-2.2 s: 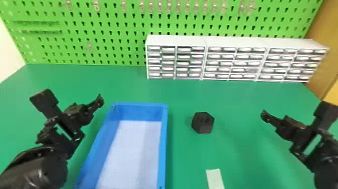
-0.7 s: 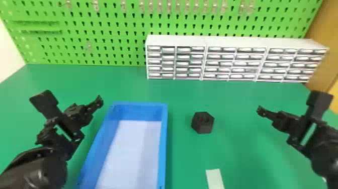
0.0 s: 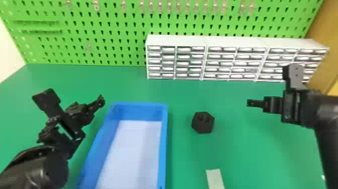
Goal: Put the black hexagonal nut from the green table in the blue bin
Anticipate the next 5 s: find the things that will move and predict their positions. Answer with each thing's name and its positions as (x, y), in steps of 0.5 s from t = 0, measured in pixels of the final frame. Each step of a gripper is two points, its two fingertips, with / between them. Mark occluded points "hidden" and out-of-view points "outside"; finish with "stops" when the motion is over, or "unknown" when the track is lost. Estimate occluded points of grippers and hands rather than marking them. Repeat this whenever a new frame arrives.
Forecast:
robot's right gripper: (247, 102)/(269, 104) (238, 102)/(260, 102) (225, 105)/(246, 105) (214, 103)/(234, 102) (208, 110)/(227, 109) (207, 114)/(226, 113) (207, 115)/(226, 114) (207, 118)/(226, 117) (207, 119)/(226, 117) (207, 116)/(226, 114) (207, 117)/(225, 114)

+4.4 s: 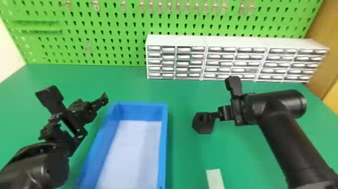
black hexagonal nut: (203, 123) (203, 123) (204, 123) (204, 125) (205, 127) (206, 127) (207, 125) (209, 123) (211, 118) (213, 112) (203, 96)
robot's right gripper: (207, 116)/(225, 114) (207, 117)/(226, 114) (206, 117)/(225, 114) (206, 121)/(224, 118) (207, 123)/(225, 120) (207, 125)/(225, 122) (211, 124)/(220, 123) (212, 124)/(217, 123) (213, 122)/(219, 120) (217, 110)/(222, 108) (208, 90)/(212, 89)

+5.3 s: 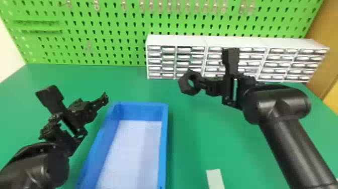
black hexagonal nut: (191, 83) (162, 84) (147, 96) (133, 109) (138, 115) (146, 119) (143, 118) stops
robot's right gripper: (193, 80)/(198, 79) (164, 82)/(169, 81) (139, 100)/(144, 98) (132, 108)/(137, 106) (132, 108)/(139, 105) (130, 111)/(147, 103) (139, 104)/(156, 98) (198, 89)/(217, 86) (243, 89)/(266, 87) (262, 91)/(283, 95) (264, 89)/(284, 93)

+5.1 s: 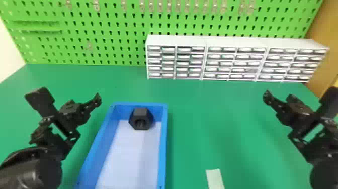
robot's left gripper: (74, 101)/(98, 96) (74, 108)/(99, 103) (77, 107)/(102, 103) (77, 107)/(102, 103) (77, 106)/(103, 103) stops
robot's right gripper: (265, 91)/(286, 94) (268, 105)/(288, 110) (241, 115)/(257, 121) (236, 115)/(251, 120) (237, 114)/(252, 119) (238, 114)/(253, 119) (238, 113)/(253, 119) stops

